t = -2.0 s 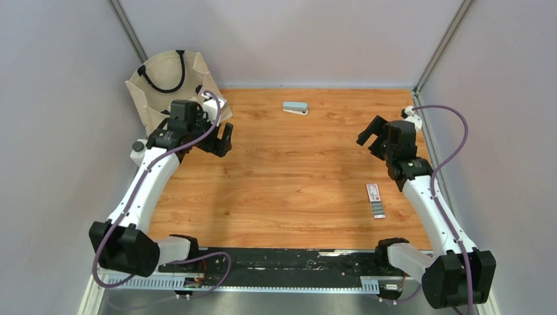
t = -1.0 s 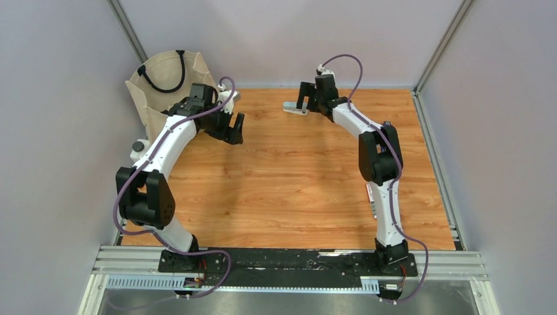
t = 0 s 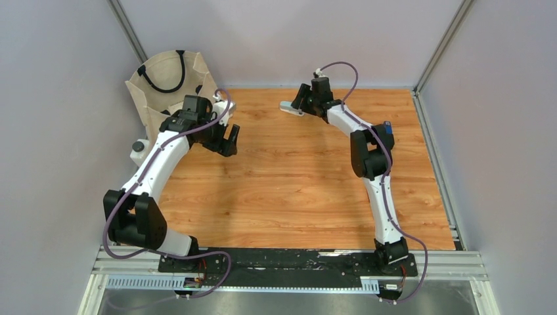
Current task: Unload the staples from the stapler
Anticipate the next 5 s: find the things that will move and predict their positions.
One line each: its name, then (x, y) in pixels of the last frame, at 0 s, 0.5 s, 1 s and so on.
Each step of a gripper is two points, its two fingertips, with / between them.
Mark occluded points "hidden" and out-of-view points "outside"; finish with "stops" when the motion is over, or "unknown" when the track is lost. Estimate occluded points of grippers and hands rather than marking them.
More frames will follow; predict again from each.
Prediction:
light blue and white stapler: (292, 108) (293, 110) (294, 110) (294, 110) (294, 110) (294, 110) (282, 130) (247, 177) (240, 170) (232, 165) (230, 164)
robot's left gripper: (219, 143)/(236, 152) (212, 149)/(231, 158) (207, 150)/(226, 161) (208, 152)/(227, 163) (209, 153)/(228, 163) (209, 153)/(227, 163) (207, 155)/(226, 165) (194, 172)/(213, 182) (209, 177)/(223, 191) (219, 176)/(229, 190) (223, 178)/(227, 183)
robot's right gripper: (294, 105)/(304, 109) (283, 129)/(289, 132) (277, 109)/(298, 109) (290, 119)/(310, 117) (285, 110)/(302, 108) (291, 112)/(297, 112) (283, 129)/(289, 129) (246, 185)/(252, 184) (238, 172)/(243, 174) (232, 169)/(236, 172) (229, 170)/(232, 173)

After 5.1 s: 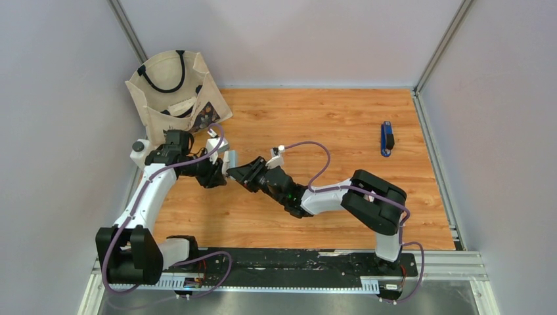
light blue and white stapler: (230, 164) (231, 167) (230, 173) (230, 178) (230, 181) (235, 182) (238, 184) hidden (234, 176) stops
robot's left gripper: (223, 179)/(226, 183) (220, 181)/(222, 184) (213, 185)/(214, 187) (207, 184)/(209, 188) (206, 179)/(207, 183) (207, 171)/(210, 182) (206, 153)/(220, 169) (199, 147)/(217, 157) (195, 147)/(214, 155) (197, 148)/(217, 156) (210, 147)/(228, 155)
robot's right gripper: (229, 170)/(232, 173) (227, 174)/(231, 177) (230, 185)/(234, 186) (231, 193)/(235, 192) (234, 195)/(238, 193) (238, 196)/(242, 194) (238, 182)/(244, 180) (235, 183)/(241, 181) (229, 188)/(247, 181) (282, 126)/(307, 128) (368, 115)/(393, 124)

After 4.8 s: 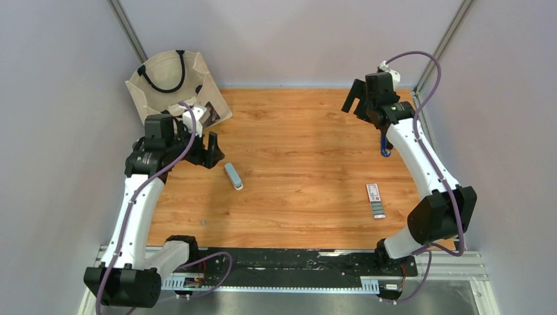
dark blue and black stapler: (387, 138) (387, 138) (387, 138) (387, 138) (381, 139) (348, 144) (295, 159) (281, 168) stops
robot's left gripper: (206, 147)/(224, 155) (215, 149)/(233, 158) (216, 150)/(234, 159) (215, 150)/(233, 159) (215, 150)/(233, 159) (224, 150)/(241, 161) (244, 159)/(256, 169) (249, 166)/(261, 174) (233, 159)/(248, 168) (227, 162)/(242, 172) (228, 164)/(242, 175)
robot's right gripper: (349, 107)/(374, 117) (384, 126)/(407, 134) (381, 132)/(402, 138) (384, 138)/(397, 142) (387, 140)/(394, 142) (351, 140)/(358, 142) (298, 150)/(305, 152) (282, 163)/(289, 165) (280, 175)/(287, 176) stops

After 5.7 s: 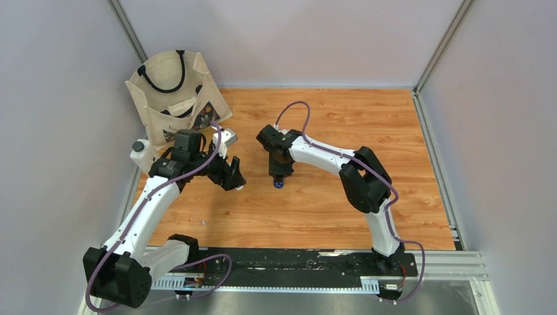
dark blue and black stapler: (278, 170) (270, 158) (271, 155) (269, 157) (269, 156) (275, 154) (280, 158) (285, 164) (288, 170) (291, 168) (287, 160)
robot's left gripper: (232, 170)/(246, 182) (249, 175)/(260, 186) (255, 174)/(264, 184) (256, 174)/(264, 183) (258, 176)/(261, 179) (256, 171)/(257, 174) (257, 165)/(258, 169) (255, 162)/(255, 166) (257, 159)/(257, 162) (255, 157)/(255, 158) (252, 146)/(252, 148)
robot's right gripper: (276, 176)/(283, 176) (268, 166)/(274, 168) (266, 163)/(272, 166) (262, 167)/(268, 169) (263, 168)/(268, 171) (271, 170)/(276, 172) (280, 176)/(285, 177) (286, 190)/(291, 190) (293, 198)/(298, 197) (297, 196)/(303, 195) (290, 179)/(296, 178)

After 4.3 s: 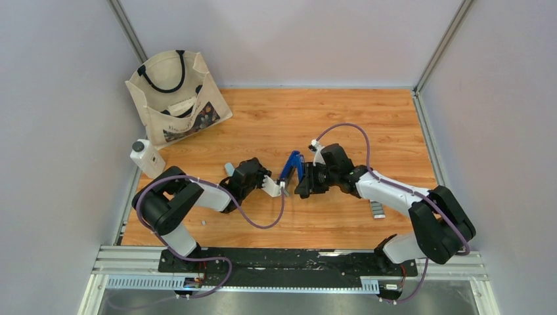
dark blue and black stapler: (293, 171) (289, 163) (280, 158) (273, 157) stops
white staple box with open tray: (375, 200) (375, 200) hidden hidden (375, 200) (375, 200) (375, 201) (374, 201) (356, 200) (329, 208) (301, 219)
robot's left gripper: (256, 159)/(256, 159) (256, 140)/(257, 143) (240, 147)/(242, 151) (240, 158)/(243, 162) (242, 164)/(245, 169) (242, 167)/(246, 172) (242, 167)/(245, 172) (241, 166)/(245, 172) (240, 164)/(244, 171) (237, 164)/(241, 171) (235, 164)/(239, 170)
robot's right gripper: (295, 192)/(301, 192) (295, 192)/(300, 192) (282, 167)/(288, 166) (269, 162)/(283, 159) (297, 164)/(320, 162) (349, 183)/(374, 189) (363, 189)/(387, 200) (359, 189)/(379, 199) (349, 190)/(364, 195) (315, 199)/(330, 198) (289, 218)/(302, 212)

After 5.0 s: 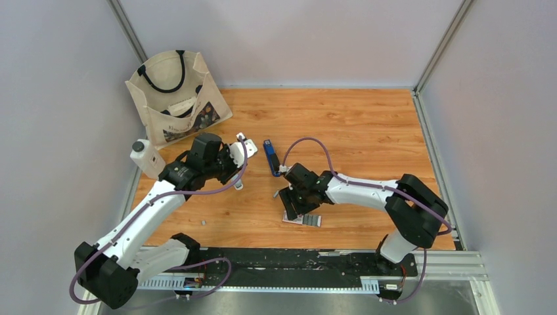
robot's left gripper: (234, 164)/(239, 170) (234, 164)/(238, 171) (237, 159)/(242, 167) (286, 204)/(286, 213) (322, 233)/(321, 242) (333, 250)/(332, 258) (331, 249)/(330, 255) (334, 248)/(333, 254) (334, 250)/(333, 255) (337, 251)/(337, 256) (340, 251)/(339, 256)
robot's right gripper: (289, 218)/(302, 212) (282, 225)/(296, 216) (299, 190)/(317, 185) (347, 172)/(366, 182) (362, 171)/(378, 183) (369, 171)/(384, 183) stops

